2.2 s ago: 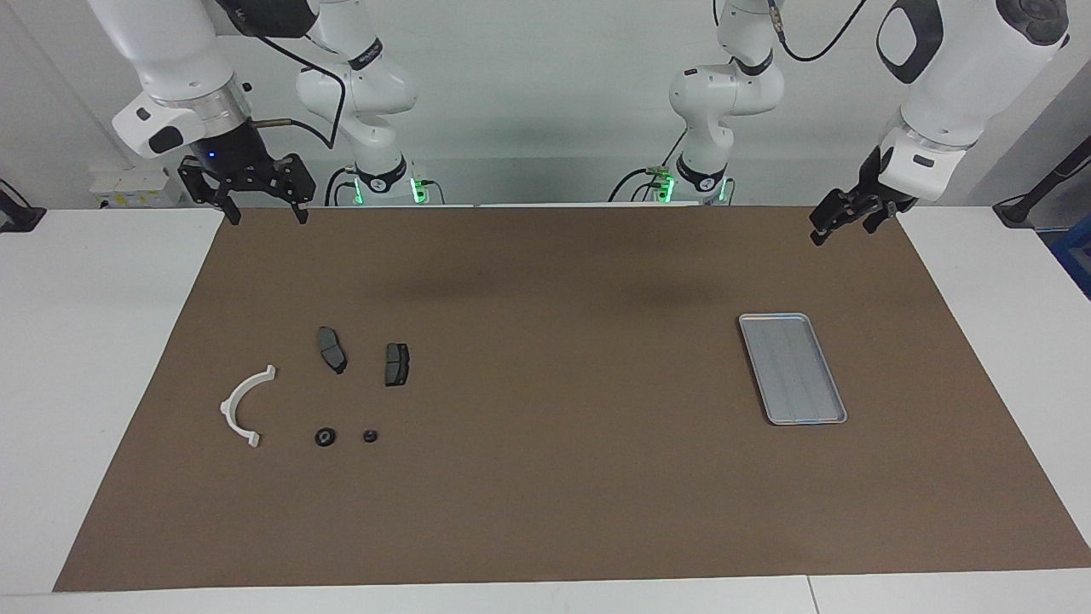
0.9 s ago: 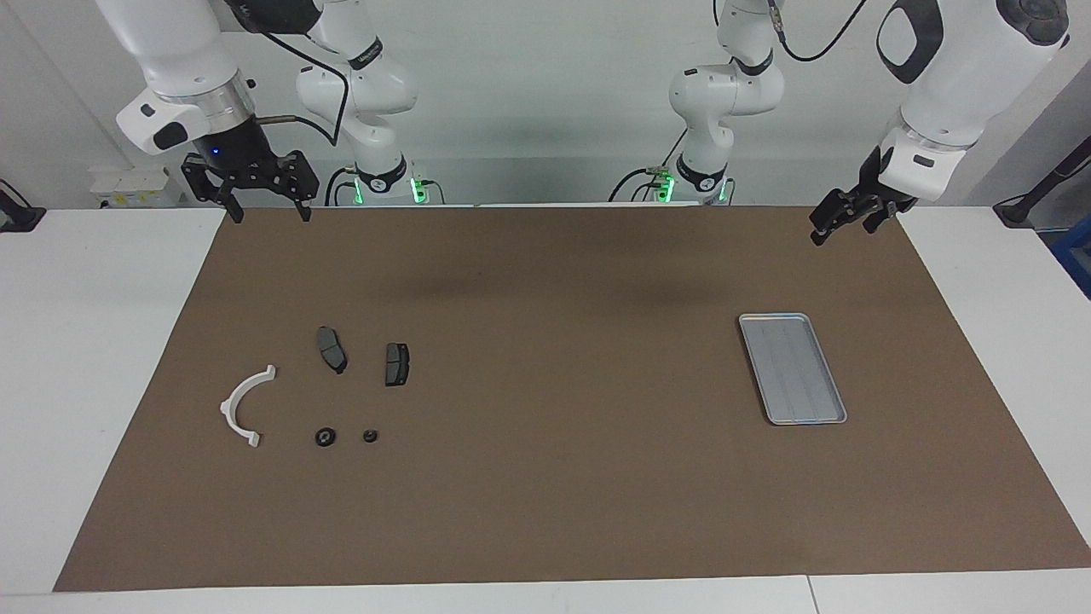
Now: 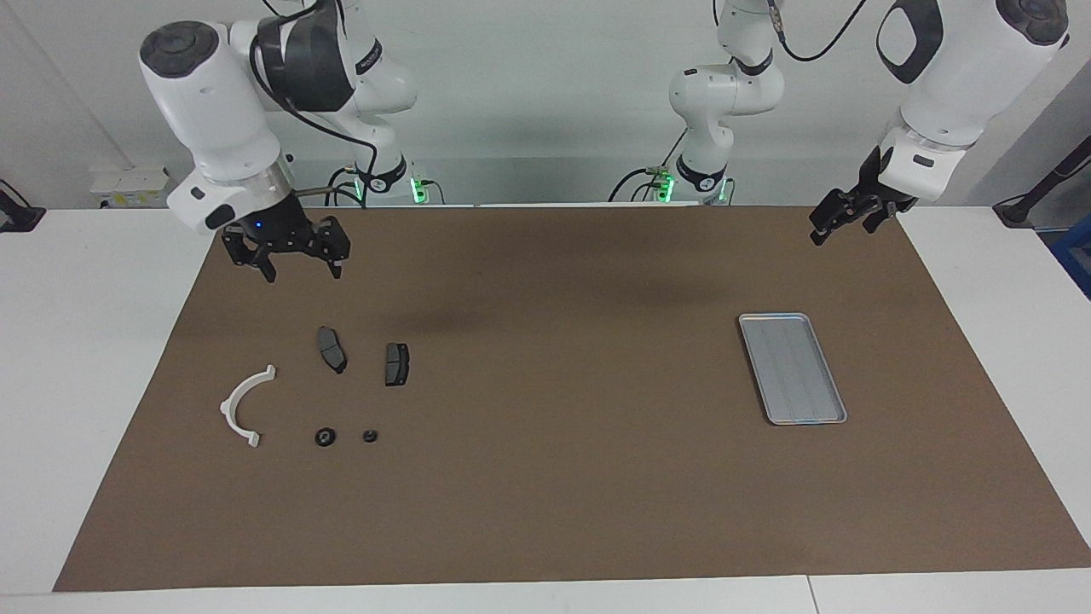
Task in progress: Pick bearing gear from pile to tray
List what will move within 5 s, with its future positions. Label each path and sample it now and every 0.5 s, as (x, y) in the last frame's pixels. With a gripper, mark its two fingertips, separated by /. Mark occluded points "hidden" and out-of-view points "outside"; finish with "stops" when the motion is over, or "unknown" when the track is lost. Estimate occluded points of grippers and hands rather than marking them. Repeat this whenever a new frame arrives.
small black bearing gear: (370, 437) (370, 437) (370, 437) (370, 437) (370, 437) (370, 437) (370, 437) (369, 436) (365, 416) (419, 340) (555, 275)
robot's right gripper: (281, 292)/(341, 289) (324, 365)/(377, 364) (342, 403)/(392, 406) (343, 424)/(392, 427) (345, 435)/(387, 439) (345, 438)/(386, 442) (349, 434)/(384, 438) (362, 437)/(375, 438) (353, 417)/(366, 419) (412, 306)/(427, 308) (557, 259)/(569, 264)

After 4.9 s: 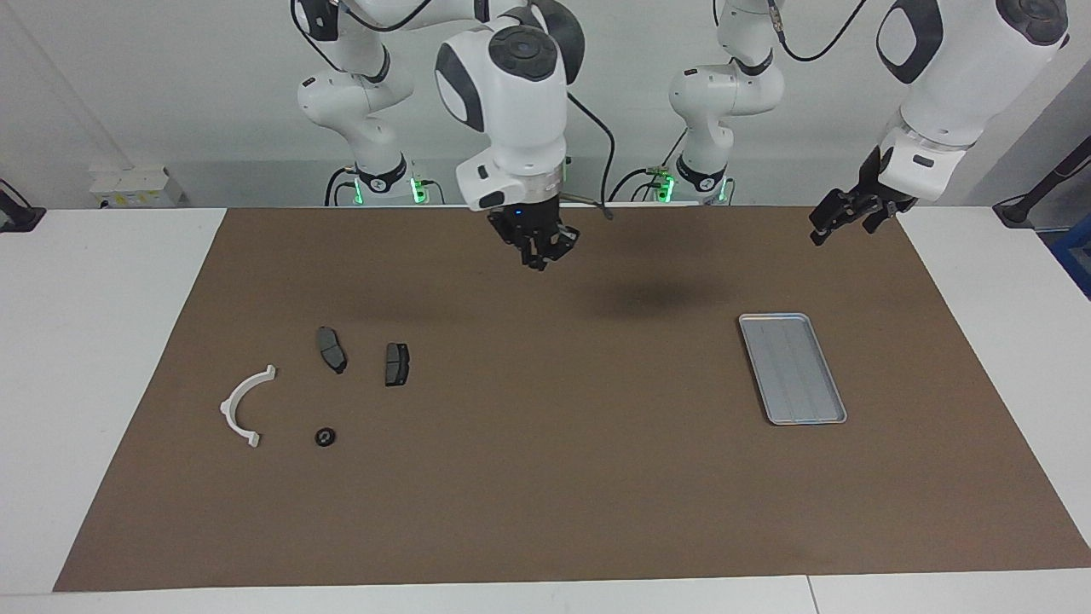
small black bearing gear: (539, 266) (596, 299) (613, 340) (610, 350) stops
robot's left gripper: (820, 239)/(868, 228) (820, 239)/(868, 228) (820, 239)/(868, 228) (820, 239)/(868, 228) (820, 239)/(868, 228) (820, 239)/(868, 228) (819, 239)/(867, 228) (804, 249)/(854, 239) (723, 272)/(773, 264) (608, 332)/(654, 324) (584, 351)/(629, 345)
robot's right gripper: (529, 262)/(541, 267) (587, 294)/(597, 300) (607, 337)/(617, 343) (602, 350)/(612, 356) (579, 336)/(609, 356) (481, 332)/(532, 346) (319, 381)/(377, 376) (295, 409)/(349, 407) (290, 431)/(341, 428) (296, 433)/(346, 431) (302, 434)/(346, 434)

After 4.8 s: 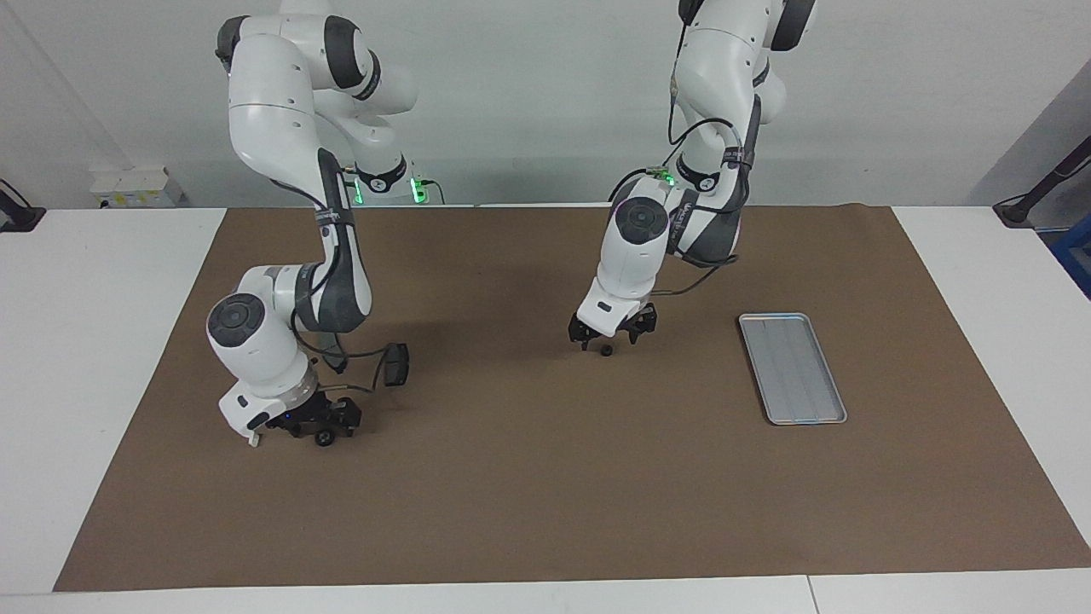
small black bearing gear: (607, 351) (607, 351) (607, 351) (607, 351) (605, 351) (622, 346) (692, 330) (748, 333) (767, 335) (778, 338) (779, 338)
larger black bearing gear: (326, 437) (325, 437) (324, 437) (324, 433) (332, 375) (338, 333) (364, 327) (475, 305) (539, 309) (588, 340) (590, 351)
robot's left gripper: (585, 348)/(630, 342) (587, 353)/(624, 348) (589, 352)/(620, 348) (588, 354)/(615, 350) (592, 354)/(611, 352) (604, 352)/(615, 350) (696, 330)/(708, 329) (750, 335)/(762, 335) (776, 340)/(787, 340) stops
robot's right gripper: (299, 433)/(348, 432) (311, 436)/(337, 436) (313, 436)/(332, 436) (307, 417)/(327, 416) (305, 346)/(327, 345) (326, 330)/(348, 330) (339, 328)/(361, 329) (481, 298)/(500, 304) (561, 310)/(577, 317) (583, 343)/(598, 351) (581, 345)/(599, 354)

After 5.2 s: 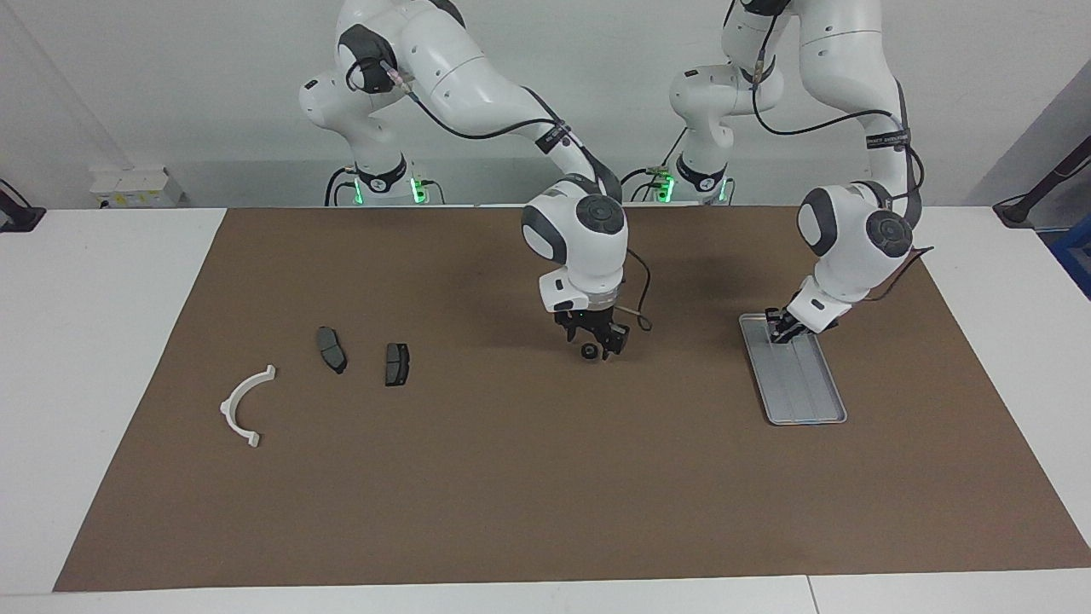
larger black bearing gear: (590, 351) (590, 351) (590, 351) (590, 351) (590, 351) (590, 351) (590, 351) (588, 351) (585, 354) (613, 356) (750, 368)
robot's left gripper: (776, 339)/(787, 340) (769, 344)/(800, 343) (669, 352)/(699, 345) (600, 355)/(625, 346) (576, 350)/(601, 341) (574, 349)/(595, 342) (578, 353)/(599, 345) (576, 355)/(598, 347) (578, 359)/(593, 353) (641, 362)/(656, 356) (762, 372)/(778, 369)
robot's right gripper: (573, 341)/(603, 357) (535, 354)/(575, 376) (470, 362)/(517, 380) (354, 380)/(409, 385) (277, 331)/(339, 327) (247, 249)/(313, 244) (239, 208)/(302, 205) (247, 233)/(309, 229) (241, 235)/(304, 232) stops

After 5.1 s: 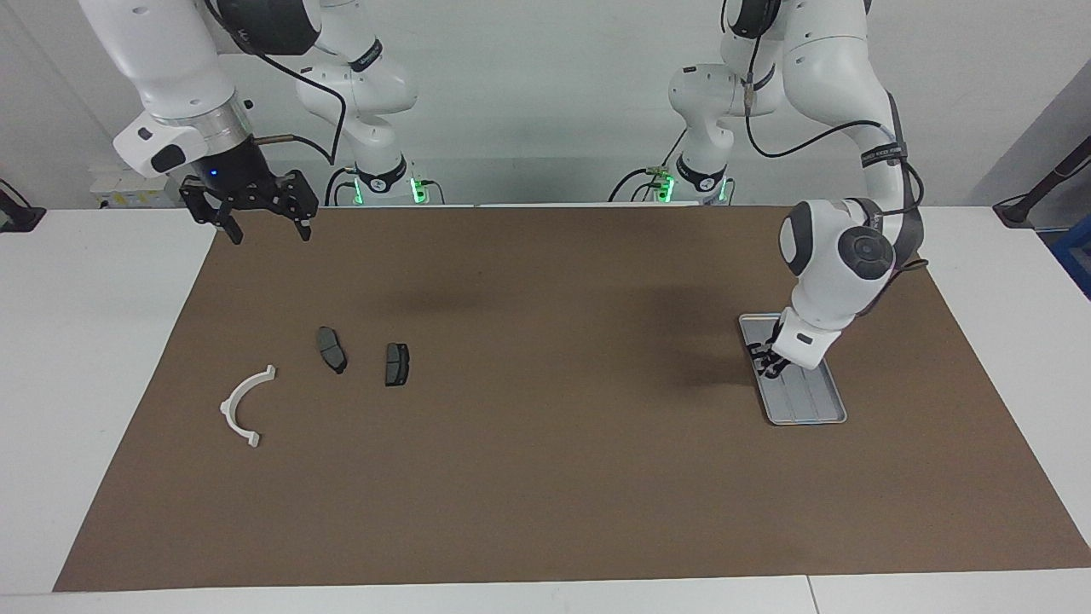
larger black bearing gear: (771, 370) (782, 374) (793, 379) stops
robot's left gripper: (770, 372)/(786, 369) (783, 380)/(798, 376) (786, 383)/(801, 380) (784, 384)/(800, 380) (791, 382)/(814, 377) (819, 333)/(865, 322) (820, 255)/(871, 245) (815, 258)/(865, 248) (817, 258)/(869, 249) stops

